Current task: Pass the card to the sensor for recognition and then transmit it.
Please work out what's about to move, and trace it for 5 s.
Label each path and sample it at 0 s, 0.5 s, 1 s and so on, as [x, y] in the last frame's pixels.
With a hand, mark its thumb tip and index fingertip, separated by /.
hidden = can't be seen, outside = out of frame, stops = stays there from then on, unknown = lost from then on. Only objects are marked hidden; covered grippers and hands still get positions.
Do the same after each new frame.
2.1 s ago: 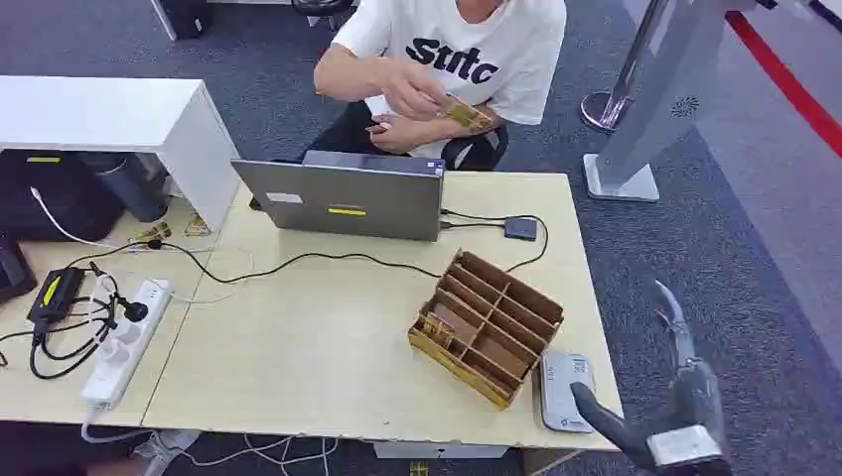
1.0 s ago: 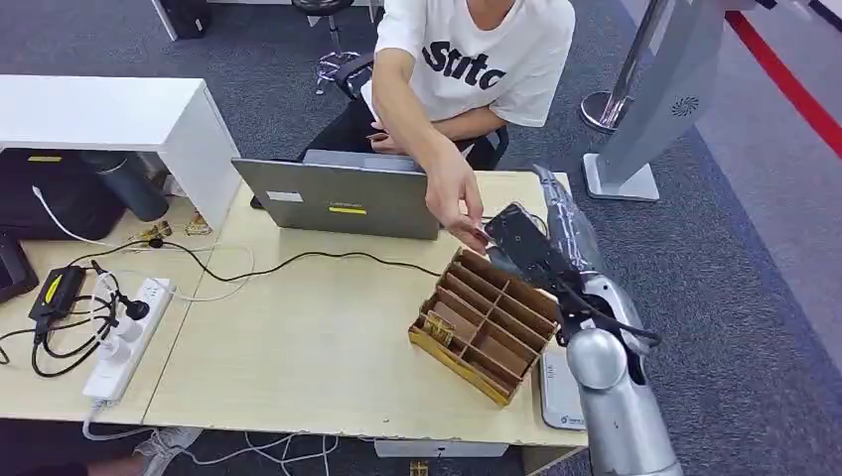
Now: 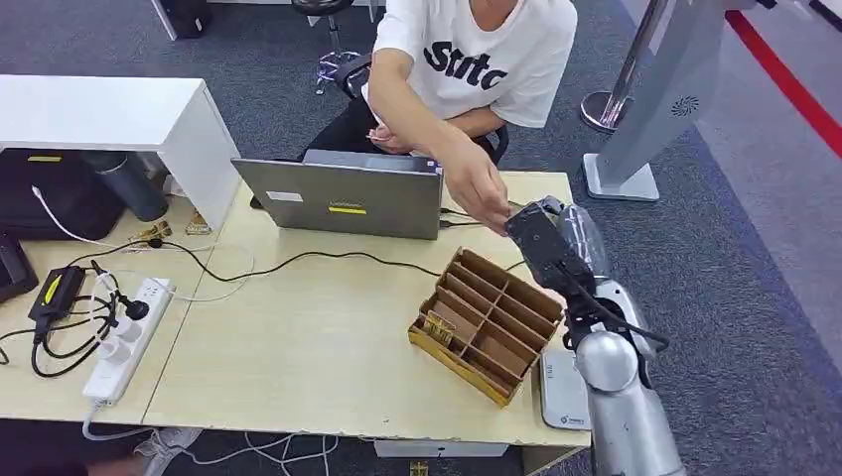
gold card: [526, 214] [567, 277] [608, 341] [637, 373] [599, 383] [577, 399] [559, 404] [549, 358] [539, 312] [527, 267] [504, 225]
gold card: hidden hidden [474, 263] [484, 376] [484, 377] [484, 377] [484, 377] [484, 374] stops
gold card: [438, 329] [438, 329] [438, 329] [438, 329] [433, 338] [428, 347] stops
brown compartment organizer: [485, 327] [485, 327] [485, 327] [485, 327] [485, 327] [477, 328] [469, 328] [469, 325] stops
robot hand: [525, 222]/[533, 205] [564, 283]/[574, 265] [603, 345]/[616, 325] [629, 375]/[646, 355] [592, 384]/[604, 364] [574, 401]/[584, 378] [557, 405]/[566, 381] [548, 360]/[556, 337] [539, 315]/[545, 294] [527, 271]/[532, 251] [502, 233]/[509, 209]
human hand on the left: [504, 202]/[509, 218] [476, 218]/[480, 233] [447, 234]/[451, 249] [483, 363]/[489, 376] [447, 327]/[455, 339] [455, 291]/[461, 301] [458, 255]/[463, 263] [444, 219]/[448, 231] [430, 184]/[433, 199] [428, 162]/[430, 180] [475, 198]/[477, 214]

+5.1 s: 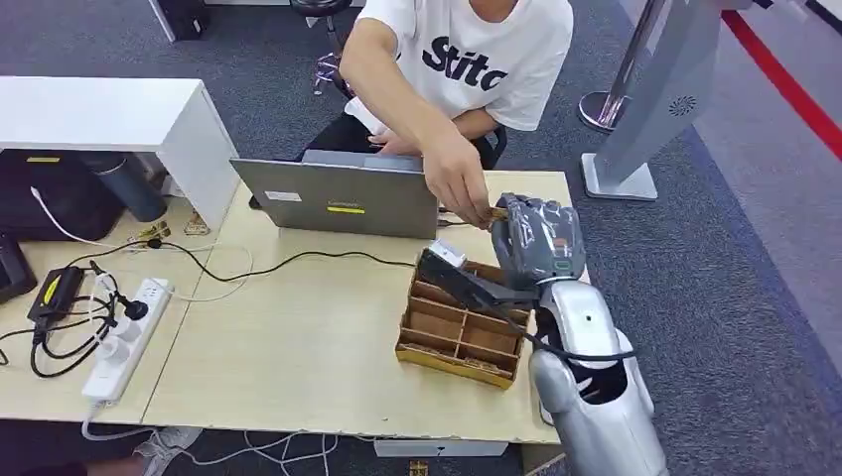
gold card: [500, 217] [459, 146] [427, 136] [395, 126] [376, 120] hidden hidden hidden hidden hidden hidden
robot hand: [497, 225]/[504, 201] [468, 246]/[485, 167] [474, 302]/[490, 216] [479, 358]/[494, 264] [480, 401]/[488, 303] [479, 412]/[477, 319] [483, 407]/[478, 319] [483, 400]/[473, 315] [477, 390]/[464, 306] [479, 392]/[468, 308] [482, 394]/[472, 311]
human hand on the left: [484, 205]/[487, 221] [438, 124]/[441, 138] [417, 120]/[410, 138] [396, 117]/[380, 137] [379, 115]/[359, 138] stops

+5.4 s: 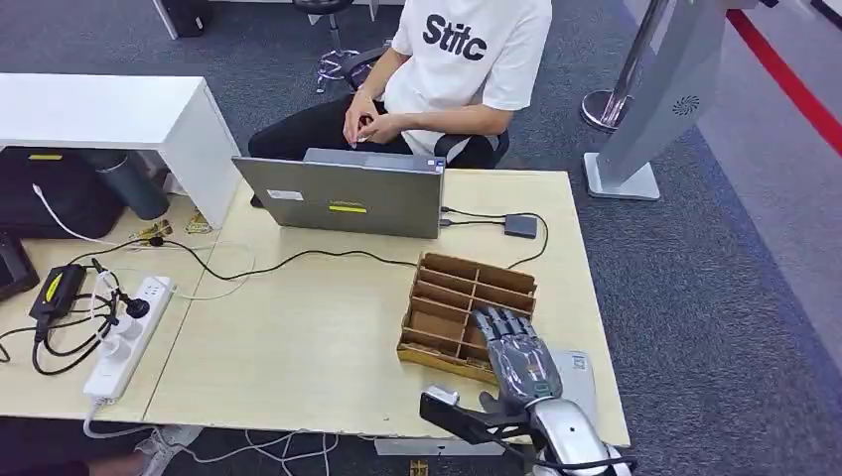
gold card: [483, 368] [483, 368] [484, 367] [487, 358] [499, 312] [467, 225] [455, 155] [438, 157] [406, 146] [367, 128] [367, 139]
robot hand: [484, 396]/[475, 313] [484, 388]/[476, 324] [483, 380]/[477, 336] [484, 365]/[480, 337] [492, 321]/[492, 297] [467, 231]/[470, 217] [458, 162]/[463, 142] [445, 164]/[443, 143] [466, 180]/[480, 145] [516, 204]/[562, 147] [698, 298]/[744, 290]
human hand on the left: [372, 117]/[354, 141] [372, 117]/[354, 141] [372, 117]/[354, 141] [372, 117]/[354, 141] [371, 117]/[353, 141] [372, 87]/[367, 108] [457, 137]/[439, 162] [435, 144]/[424, 163] [399, 137]/[388, 149] [359, 121]/[354, 130] [445, 107]/[458, 125]

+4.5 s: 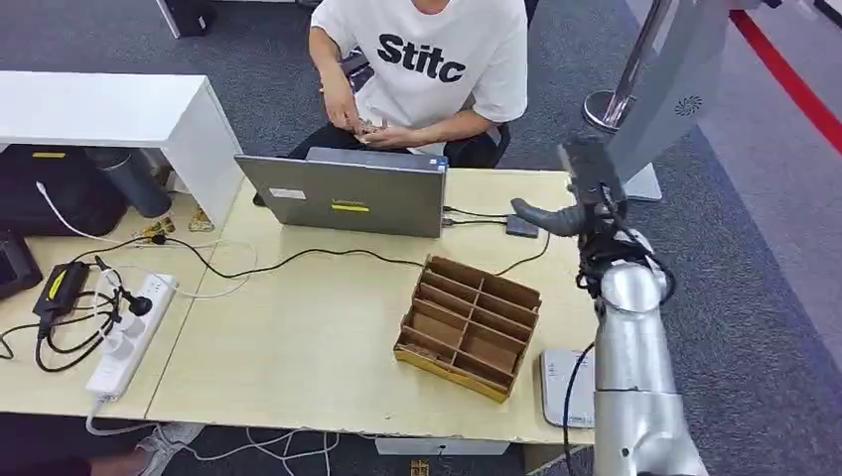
gold card: [367, 128] [367, 139] hidden hidden hidden hidden hidden [458, 130] [500, 103] [512, 97] [491, 97]
robot hand: [516, 204]/[562, 147] [698, 298]/[744, 290] outside outside outside outside outside outside outside outside outside
human hand on the left: [359, 121]/[354, 130] [445, 107]/[458, 125] [456, 169]/[475, 187] [449, 249]/[469, 267] [441, 139]/[459, 147] [357, 106]/[341, 111] [345, 80]/[331, 88] [345, 87]/[325, 97] [367, 88]/[350, 99] [377, 90]/[361, 98] [368, 95]/[353, 108]
human hand on the right: [370, 126]/[359, 137] [369, 133]/[359, 142] [366, 135]/[357, 144] [364, 135]/[354, 145] [378, 142]/[366, 149] [380, 141]/[375, 150] [438, 133]/[437, 147] [460, 124]/[458, 142] [500, 96]/[503, 117] [510, 90]/[513, 109] [489, 90]/[491, 109]

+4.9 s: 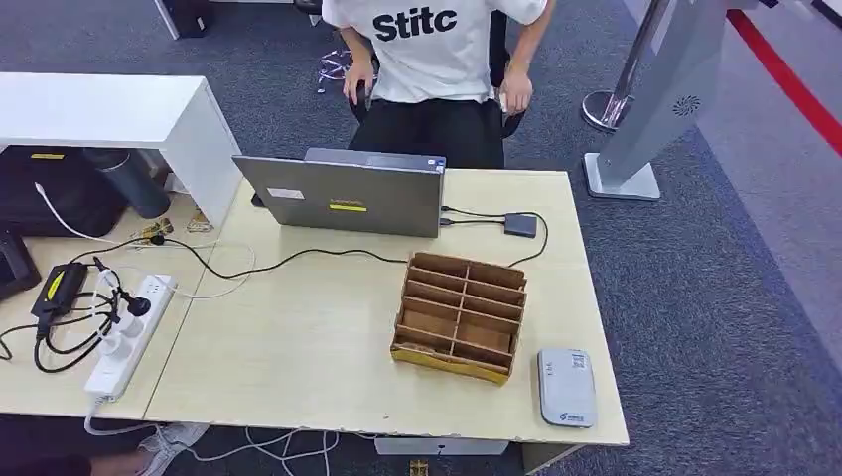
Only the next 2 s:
gold card: [505, 100] [435, 87] [423, 114] stops
human hand on the left: [368, 92]/[354, 104] [366, 108]/[349, 122] [417, 118]/[418, 128] stops
human hand on the right: [504, 92]/[508, 112] [429, 82]/[422, 99] [422, 109]/[419, 123] stops

